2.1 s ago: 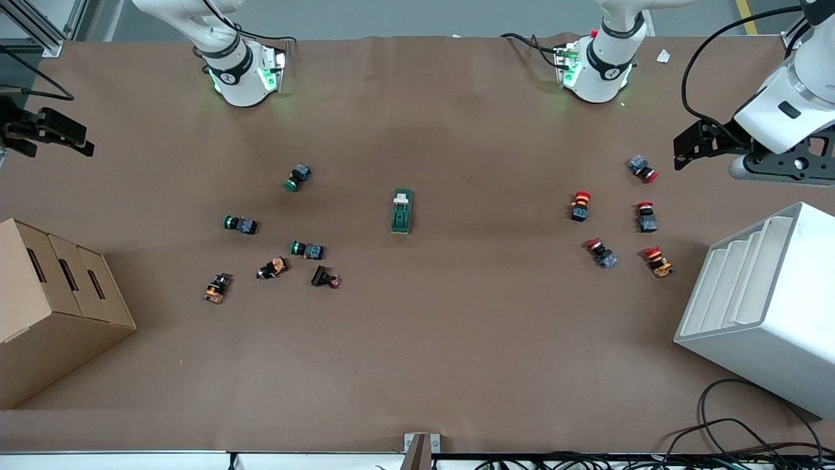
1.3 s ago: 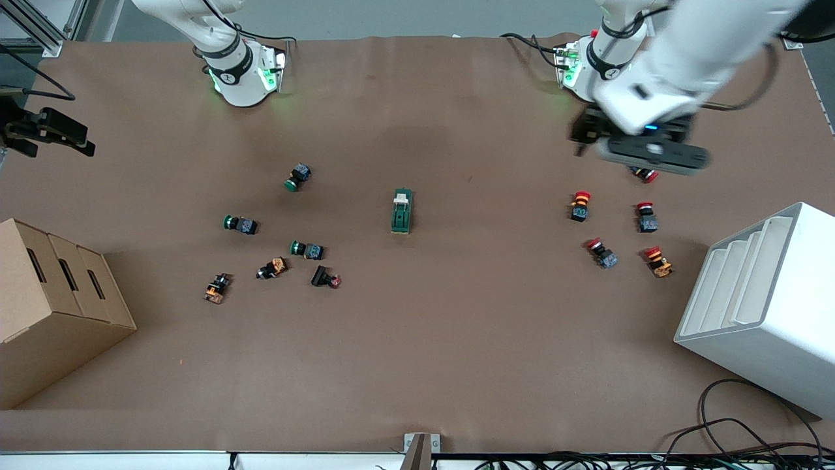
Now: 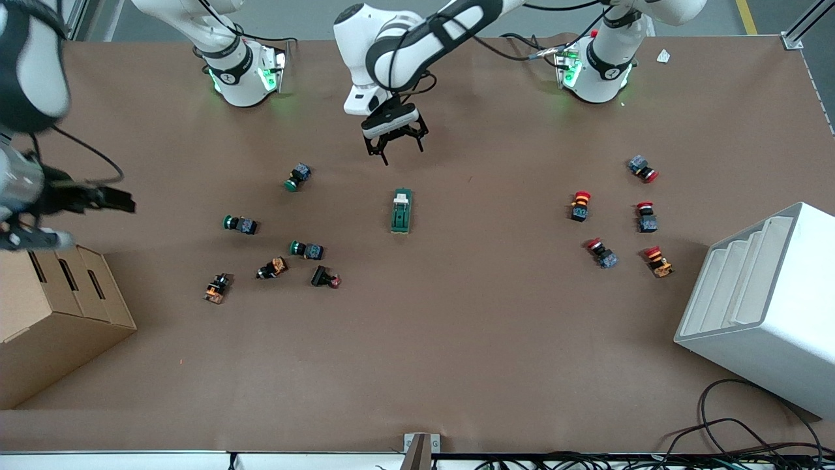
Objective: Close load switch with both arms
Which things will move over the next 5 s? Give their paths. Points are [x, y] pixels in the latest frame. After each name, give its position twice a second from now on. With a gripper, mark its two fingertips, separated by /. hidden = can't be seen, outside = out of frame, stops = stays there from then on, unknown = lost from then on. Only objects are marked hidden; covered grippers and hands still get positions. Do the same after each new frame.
robot's left gripper: [388, 164]/[420, 151] [386, 180]/[418, 175] [387, 198]/[419, 200] stops
robot's right gripper: [87, 210]/[134, 209] [173, 217]/[214, 228] [283, 222]/[315, 245] [356, 222]/[380, 248] [384, 207]/[408, 230] [395, 196]/[420, 216] [401, 194]/[426, 214] [396, 188]/[422, 205] [399, 188]/[426, 205] [402, 191]/[428, 208] [400, 194]/[427, 212]

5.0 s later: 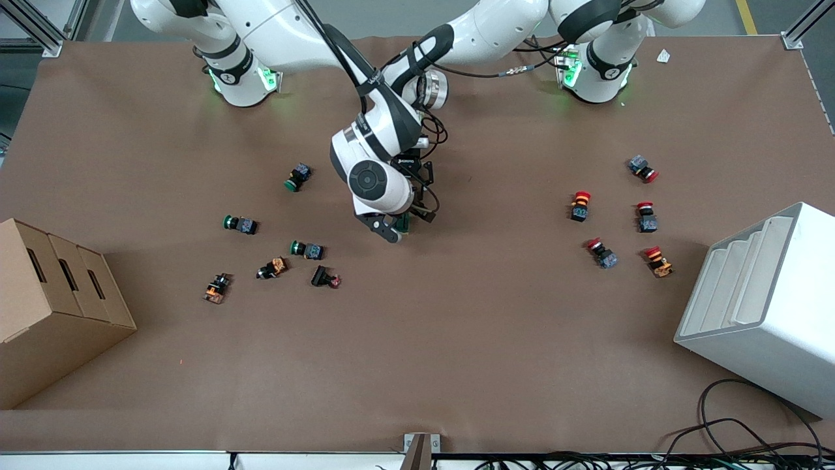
robot's left gripper: [390, 200]/[421, 201] [390, 200]/[421, 201] [390, 200]/[421, 201] [390, 200]/[421, 201] [390, 200]/[421, 201] [391, 197]/[422, 195] [374, 190]/[408, 181] [425, 196]/[472, 190] [548, 209]/[601, 210] [650, 180]/[708, 179] [700, 149]/[757, 149]
robot's right gripper: [400, 194]/[427, 213] [400, 208]/[426, 227] [401, 213]/[427, 232] [400, 221]/[426, 240] [396, 231]/[423, 249] [332, 250]/[364, 264] [223, 246]/[264, 253] [132, 224]/[175, 228] [99, 206]/[145, 211] [59, 205]/[108, 209] [58, 205]/[107, 209]

